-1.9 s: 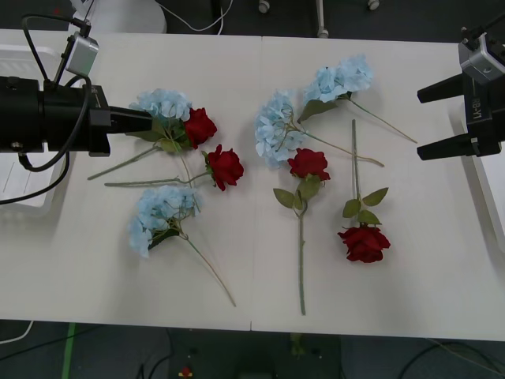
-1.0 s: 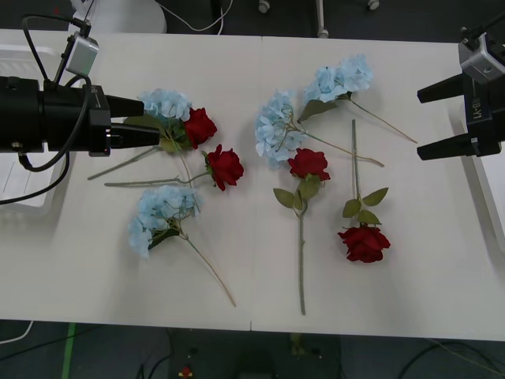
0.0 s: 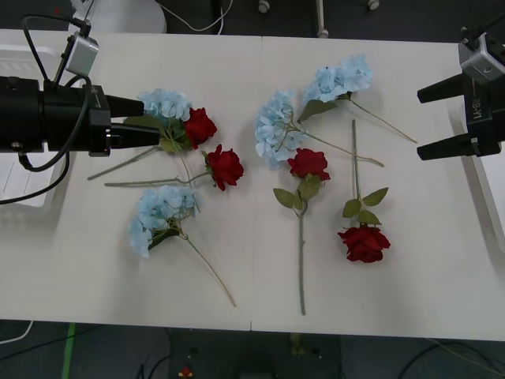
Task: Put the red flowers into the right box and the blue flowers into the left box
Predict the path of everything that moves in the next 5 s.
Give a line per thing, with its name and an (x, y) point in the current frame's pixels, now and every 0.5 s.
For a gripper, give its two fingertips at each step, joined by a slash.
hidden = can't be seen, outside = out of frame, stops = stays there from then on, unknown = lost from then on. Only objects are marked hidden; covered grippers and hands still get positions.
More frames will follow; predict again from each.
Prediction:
blue hydrangea: (165, 131) (165, 131) (165, 131) (165, 131) (165, 131) (165, 131) (166, 129) (169, 110) (142, 84) (47, 57) hidden
red rose with bare stem: (197, 171) (197, 171) (197, 171) (197, 171) (197, 171) (197, 171) (197, 171) (200, 176) (216, 219) (239, 272) (239, 272)
robot's left gripper: (156, 134)/(143, 110) (156, 138)/(143, 113) (119, 144)/(103, 128) (113, 143)/(87, 160) (166, 136)/(135, 154) (190, 141)/(158, 156) (178, 147)/(174, 149) (182, 126)/(181, 126) (178, 106)/(178, 106) (36, 73)/(36, 73) outside
robot's right gripper: (420, 147)/(420, 97) (417, 140)/(420, 90) (420, 81)/(432, 30) (404, 79)/(416, 32) (370, 100)/(374, 55) (351, 112)/(351, 81) (338, 112)/(338, 88) (336, 103)/(336, 102) (336, 111)/(341, 83) (341, 106)/(346, 73) (338, 97)/(338, 96)

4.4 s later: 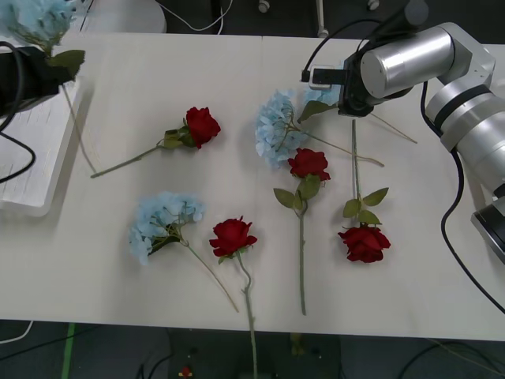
blue hydrangea: (47, 57) hidden hidden (7, 109) (6, 107) (9, 107) stops
blue hydrangea: (348, 90) (348, 92) (364, 123) (381, 151) (398, 174) (397, 174) (397, 174) (397, 174) (397, 174) (397, 174) (378, 126)
robot's left gripper: (68, 73)/(67, 73) outside outside outside (60, 98)/(26, 98) (172, 134)/(143, 120) (190, 151)/(164, 124) (169, 165)/(153, 131) (178, 162)/(156, 135) (190, 153)/(164, 131) (190, 153)/(174, 139)
robot's right gripper: (341, 108)/(347, 70) (337, 98)/(338, 94) (343, 133)/(343, 133) (397, 152)/(397, 151) (408, 161)/(414, 148) (443, 168)/(446, 128) (444, 201)/(453, 163) (402, 203)/(420, 171) (399, 209)/(423, 183) (403, 198)/(413, 188) (403, 182)/(403, 181)

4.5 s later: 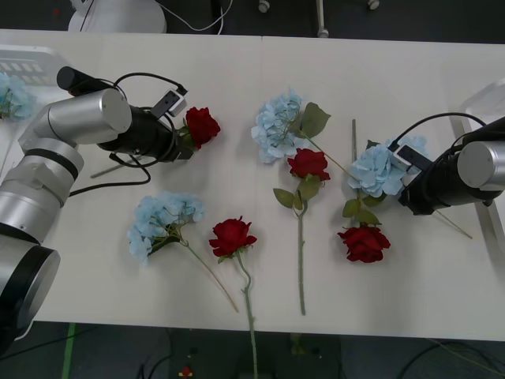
red rose: (174, 139) (178, 139) (181, 138) (181, 133) (164, 104) (147, 76) (181, 69) (229, 67) (248, 65) stops
blue hydrangea: (397, 174) (378, 126) (359, 78) (340, 40) (317, 40) (294, 41) (317, 78) (352, 125) (366, 144) stops
robot's left gripper: (190, 153)/(164, 131) (190, 153)/(174, 139) (185, 145)/(184, 144) (185, 137)/(184, 136) (158, 104)/(157, 104) (156, 88)/(155, 88) (195, 38)/(195, 38) (255, 59)/(255, 59) (260, 54)/(260, 54) stops
robot's right gripper: (403, 198)/(413, 188) (403, 182)/(403, 181) (398, 116)/(398, 116) (321, 62)/(321, 62) (256, 32)/(256, 31) (268, 55)/(268, 55) (364, 131)/(364, 131) (376, 151)/(394, 139) (383, 136)/(391, 127) (353, 137)/(353, 127) (312, 162)/(319, 148)

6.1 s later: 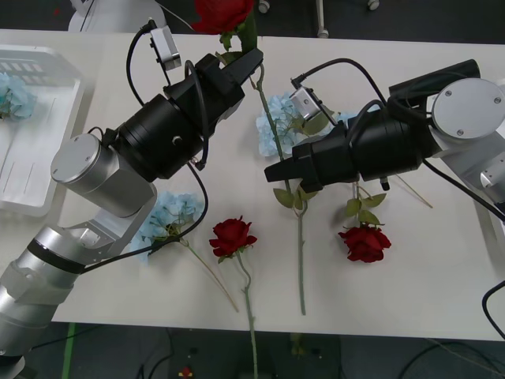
red rose: (246, 63) (249, 65) (335, 60) hidden hidden hidden hidden hidden hidden hidden hidden
blue hydrangea: (171, 233) (171, 233) (171, 233) (171, 233) (171, 233) (172, 233) (172, 234) (173, 234) (173, 234) (157, 199) (78, 124)
robot's left gripper: (257, 53)/(257, 53) (253, 44)/(248, 60) (161, 97)/(160, 97) (102, 166)/(98, 171) (110, 162)/(74, 194) (159, 218)/(112, 244) (191, 227)/(152, 249) (191, 239)/(153, 259) (186, 240)/(169, 248) (175, 215)/(175, 216) (94, 116)/(93, 116)
robot's right gripper: (266, 173)/(266, 173) (269, 172)/(270, 172) (351, 154)/(351, 154) outside outside outside outside (498, 166)/outside (415, 150)/(449, 138) (373, 164)/(404, 154) (364, 169)/(394, 158)

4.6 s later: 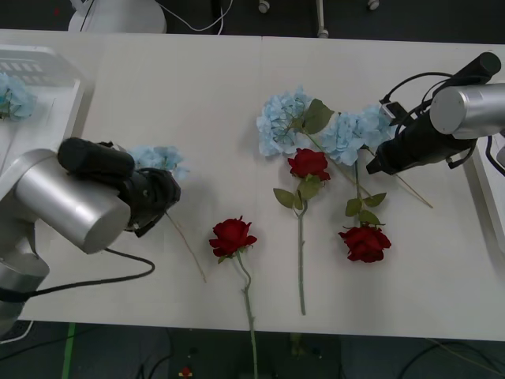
blue hydrangea: (152, 190) (59, 107) hidden hidden hidden (3, 157) stops
blue hydrangea: (366, 144) (366, 144) (367, 143) (374, 132) (362, 75) (290, 21) (195, 26) (138, 20) (125, 20) stops
robot's left gripper: (165, 200)/(165, 200) (73, 103)/(72, 103) outside outside outside outside (46, 111)/(31, 122) (115, 144)/(100, 126) (174, 146)/(159, 127) (191, 113)/(172, 100) (180, 104)/(180, 104)
robot's right gripper: (371, 168)/(401, 157) (365, 169)/(394, 158) (374, 166)/(383, 162) (379, 161)/(380, 161) (396, 88)/(396, 88) (280, 50)/(280, 50) (179, 16)/(179, 16) (127, 18)/(127, 18) (118, 32)/(118, 32) stops

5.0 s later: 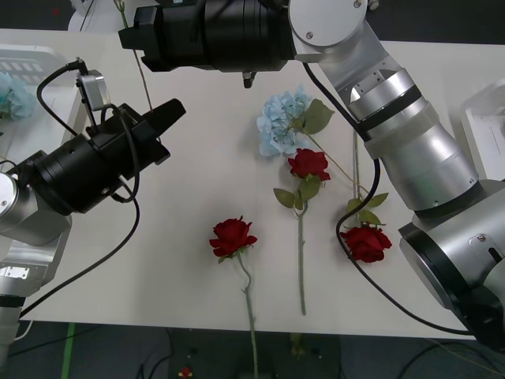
blue hydrangea: (125, 20) (124, 19) (68, 20) (8, 41) hidden hidden (8, 95) stops
robot's left gripper: (180, 104)/(180, 104) (179, 103)/(179, 103) (116, 101)/(116, 101) (26, 117)/(26, 118) outside outside outside (40, 107)/outside (113, 207)/(67, 215) (167, 258)/(123, 240) (203, 274)/(161, 261)
robot's right gripper: (120, 34)/(120, 34) (112, 37)/(132, 32) (155, 29)/(190, 17) (238, 18)/(269, 43) (290, 48)/(302, 97) (339, 96)/(330, 141) (328, 143)/(307, 174) (344, 169)/(323, 197) (379, 193)/(358, 222) (389, 188)/(366, 216) (374, 192)/(350, 219)

